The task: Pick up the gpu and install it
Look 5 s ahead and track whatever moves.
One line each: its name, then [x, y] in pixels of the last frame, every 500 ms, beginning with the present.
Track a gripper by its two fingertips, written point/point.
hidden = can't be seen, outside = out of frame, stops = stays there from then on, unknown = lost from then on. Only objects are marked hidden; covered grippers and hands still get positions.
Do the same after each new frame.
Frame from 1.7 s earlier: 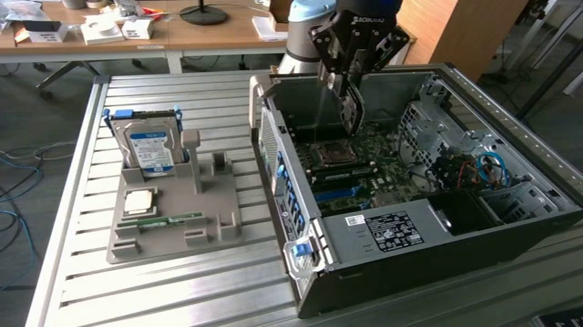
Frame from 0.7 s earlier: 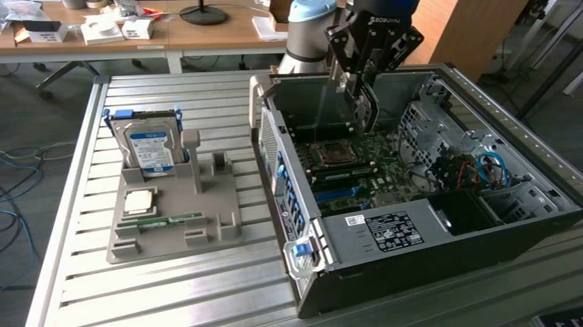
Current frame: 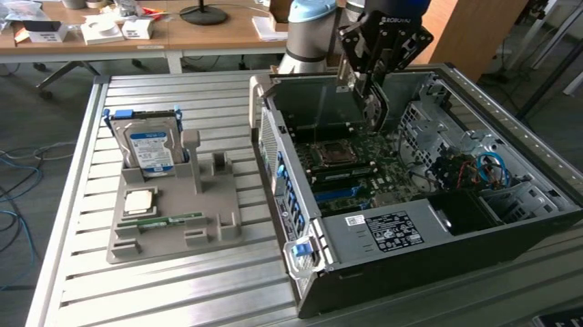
graphics card: [365, 92] [374, 91] [383, 90] [392, 89] [401, 88] stops
gripper: [373, 90]/[363, 90] [382, 89]/[372, 89] [391, 88]/[382, 88] [400, 87]/[391, 87] [408, 86]/[398, 87] [410, 86]/[401, 86] [411, 86]/[402, 86] stops

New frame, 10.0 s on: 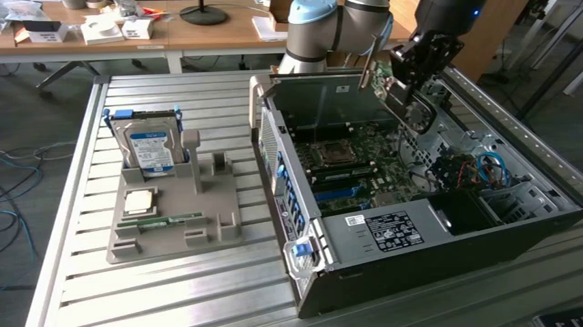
graphics card: [399, 96] [398, 96] [396, 96] [395, 95] [393, 95] [392, 95] [390, 96] [389, 97] stops

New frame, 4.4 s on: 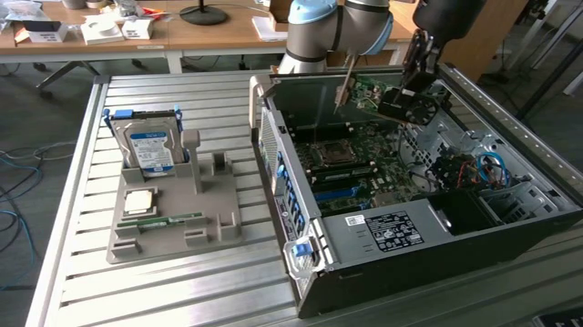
graphics card: [387, 98] [387, 99] [386, 100] [386, 102] [385, 103] [386, 104] [387, 105] [387, 106] [387, 106] [383, 108] [380, 110]
gripper: [402, 95]/[402, 101] [401, 96]/[402, 102] [400, 96]/[402, 102] [399, 97]/[402, 103] [398, 97]/[402, 104] [397, 98]/[402, 104] [397, 99]/[402, 105] [398, 99]/[404, 106] [399, 100]/[404, 106] [397, 100]/[402, 106] [390, 103]/[395, 110]

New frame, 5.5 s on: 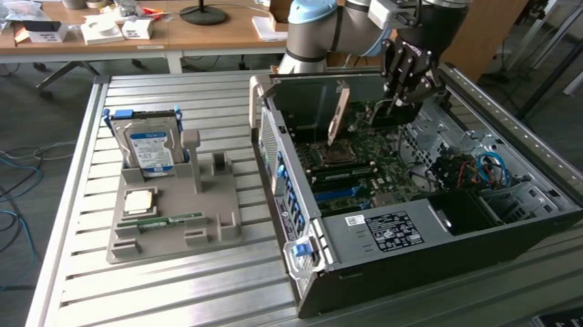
graphics card: [376, 113] [375, 114] [374, 116] [373, 117] [373, 119] [371, 122] [370, 126] [368, 130] [367, 134] [365, 136] [364, 137]
gripper: [388, 105]/[393, 111] [387, 108]/[392, 114] [385, 111]/[390, 118] [385, 111]/[390, 118] [385, 112]/[390, 118] [384, 115]/[388, 121] [382, 118]/[387, 125] [381, 122]/[386, 128] [380, 125]/[385, 131] [379, 128]/[383, 135] [377, 129]/[381, 135]

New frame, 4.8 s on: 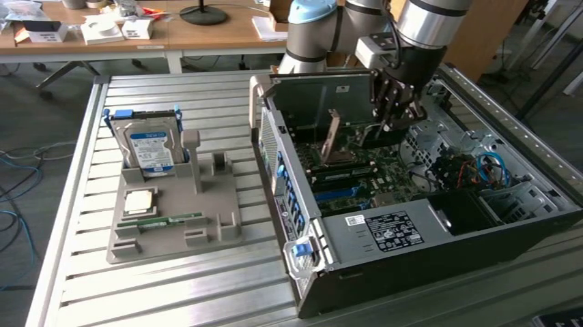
gripper: [378, 129]/[382, 135] [376, 129]/[380, 135] [376, 130]/[381, 136] [378, 132]/[382, 139] [379, 135]/[384, 141] [381, 137]/[386, 144] [381, 138]/[386, 144] [381, 138]/[386, 145] stops

